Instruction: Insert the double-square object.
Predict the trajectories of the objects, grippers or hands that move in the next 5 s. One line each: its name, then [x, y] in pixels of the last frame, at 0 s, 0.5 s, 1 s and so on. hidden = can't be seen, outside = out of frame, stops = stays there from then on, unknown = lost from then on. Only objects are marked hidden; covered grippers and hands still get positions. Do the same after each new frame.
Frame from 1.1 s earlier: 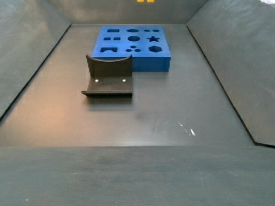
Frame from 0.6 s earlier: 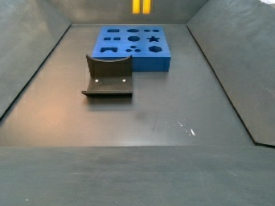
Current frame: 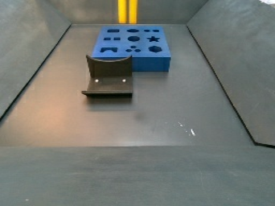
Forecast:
yellow double-square peg: [128, 10] [119, 12] [115, 14] [111, 16] [108, 17] [109, 18] [109, 18] [110, 18] [110, 18] [111, 19] [112, 20]

